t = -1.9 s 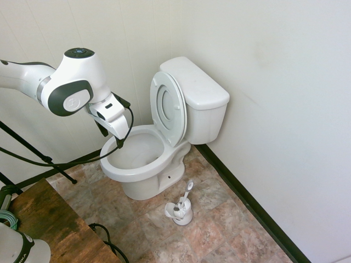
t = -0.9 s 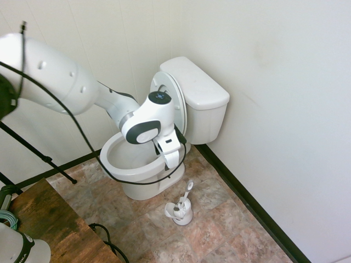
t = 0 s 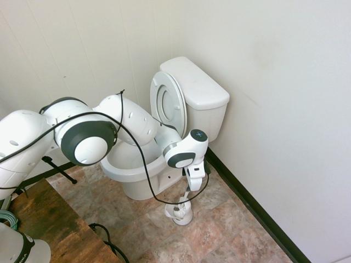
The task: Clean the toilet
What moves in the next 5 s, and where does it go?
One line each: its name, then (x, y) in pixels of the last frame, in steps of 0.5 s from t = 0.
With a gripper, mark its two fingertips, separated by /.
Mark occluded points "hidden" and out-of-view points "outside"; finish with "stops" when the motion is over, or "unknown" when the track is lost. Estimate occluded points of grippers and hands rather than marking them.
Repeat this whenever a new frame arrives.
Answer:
white toilet brush: (183, 201) (183, 201) (183, 201) (183, 201) (183, 201) (180, 202) (178, 203) (173, 197) (163, 180) (153, 162) (142, 141)
robot gripper: (188, 191)/(184, 175) (190, 191)/(186, 175) (190, 190)/(187, 179) (190, 189)/(188, 182) (188, 190)/(187, 185) (183, 192)/(182, 188) (178, 195)/(177, 191) (170, 189)/(169, 186) (157, 166)/(156, 163) (144, 143)/(142, 139) (132, 120)/(129, 117)

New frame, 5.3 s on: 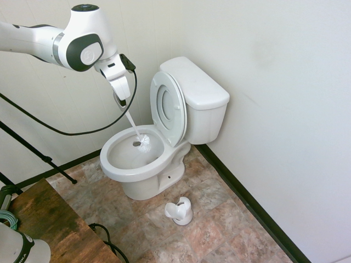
white toilet brush: (133, 124) (132, 122) (137, 125) (143, 130) (146, 133) (143, 133) (137, 135) (134, 140) (143, 147) (148, 147) (146, 135)
robot gripper: (123, 105)/(121, 102) (123, 104)/(121, 101) (131, 109)/(129, 106) (137, 115)/(136, 112) (141, 119)/(139, 116) (138, 119)/(137, 116) (131, 120)/(129, 117) (127, 128)/(125, 125) (137, 136)/(135, 134) (143, 137)/(141, 134) (141, 121)/(139, 118)

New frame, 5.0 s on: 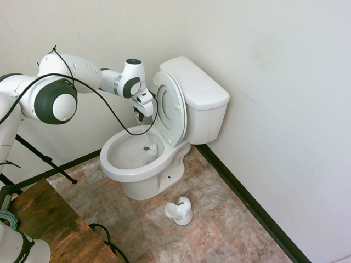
white toilet brush: (146, 135) (140, 129) (137, 126) (143, 140) (154, 163) (162, 179) (168, 188) (170, 192) (172, 192) (174, 193) (177, 195)
robot gripper: (141, 121)/(139, 118) (135, 113)/(133, 110) (129, 108)/(127, 105) (133, 121)/(131, 118) (147, 146)/(145, 142) (158, 164)/(157, 160) (167, 174)/(166, 171) (173, 178)/(172, 175) (174, 178)/(173, 175) (177, 179)/(176, 176) (181, 182)/(179, 179)

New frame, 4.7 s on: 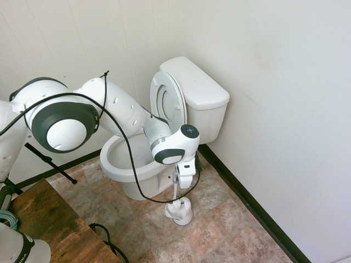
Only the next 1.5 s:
white toilet brush: (175, 193) (178, 196) (180, 199) (181, 200)
robot gripper: (178, 180)/(177, 176) (182, 183)/(181, 180) (186, 187)/(184, 180) (189, 190)/(185, 177)

